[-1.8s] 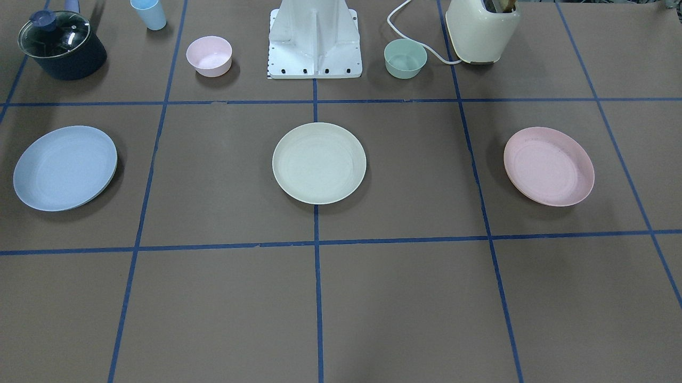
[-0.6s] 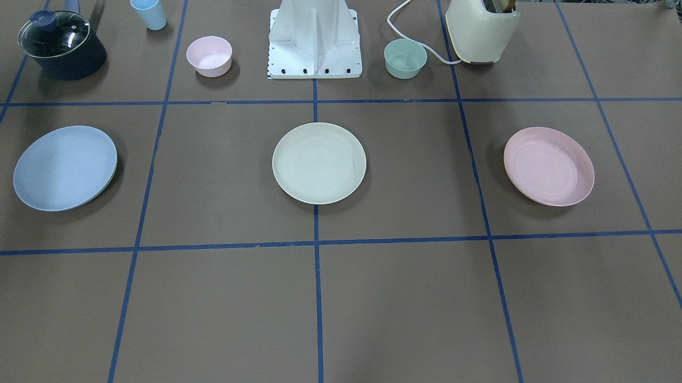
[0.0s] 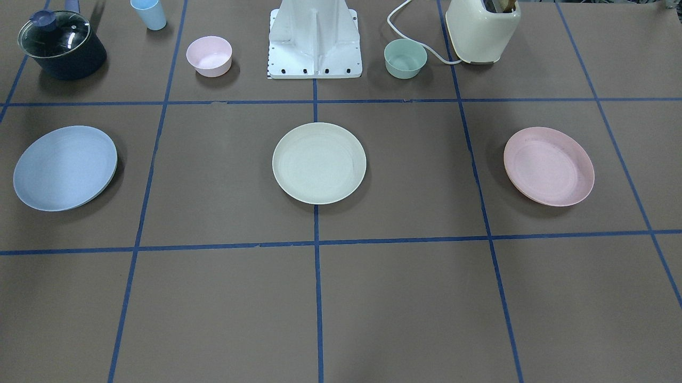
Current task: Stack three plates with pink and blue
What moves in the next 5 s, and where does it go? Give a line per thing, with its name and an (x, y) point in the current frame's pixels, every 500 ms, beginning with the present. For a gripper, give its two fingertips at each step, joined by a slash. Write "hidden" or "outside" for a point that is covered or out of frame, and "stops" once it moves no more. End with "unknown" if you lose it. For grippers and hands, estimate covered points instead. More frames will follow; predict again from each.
pink plate: (549, 166) (549, 166) (549, 166) (549, 166) (544, 165) (539, 164) (505, 157) (459, 152) (382, 152) (324, 154) (320, 161)
robot's left gripper: outside outside/(678, 157) (663, 177)/(627, 165) (626, 176)/(593, 167) (594, 177)/(577, 173) (581, 175)/(579, 175) (559, 167)/(557, 166) (501, 161)/(500, 160) (403, 160)/(402, 160) (372, 155)/(371, 155) (377, 156)/(365, 154)

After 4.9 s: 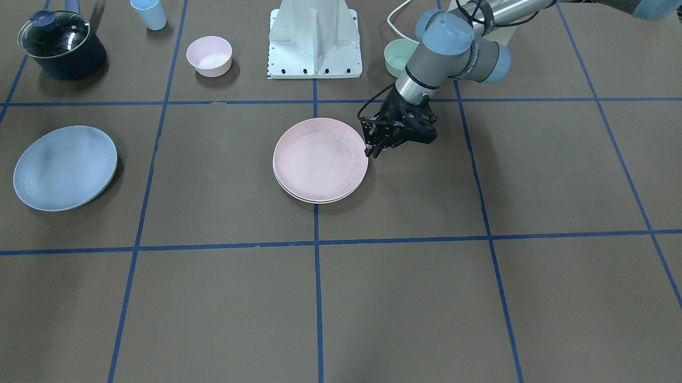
blue plate: (65, 168) (65, 168) (65, 168) (65, 168) (65, 168) (65, 168) (99, 165) (168, 160) (235, 154) (289, 149) (320, 148)
robot's left gripper: (376, 156)/(366, 154) (406, 159)/(373, 151) (500, 168)/(460, 153) (612, 176)/(566, 157) (624, 172)/(577, 152) stops
robot's right gripper: outside outside (49, 164)/(7, 172) (45, 156)/(8, 164) (41, 162)/(16, 167) (39, 166)/(27, 168) (50, 169)/(47, 170) (103, 171)/(101, 172) (212, 156)/(210, 156) (268, 144)/(266, 145) (278, 149)/(275, 150)

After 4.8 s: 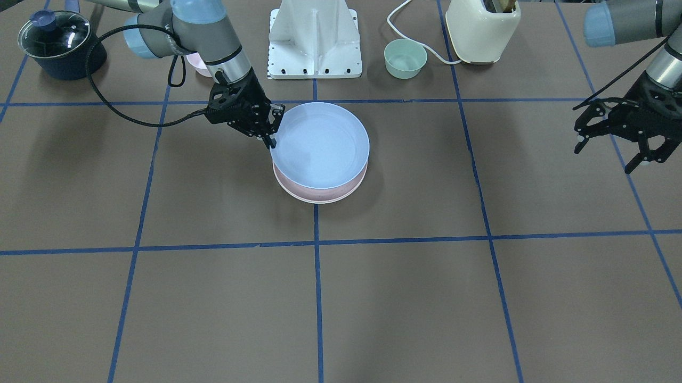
robot's left gripper: (625, 171)/(578, 152) (624, 171)/(578, 153) (630, 170)/(583, 152) (678, 161)/(627, 145) outside outside outside stops
robot's right gripper: (275, 146)/(273, 147) (286, 150)/(267, 153) (250, 168)/(208, 173) (78, 189)/(21, 203) outside outside outside outside outside outside outside

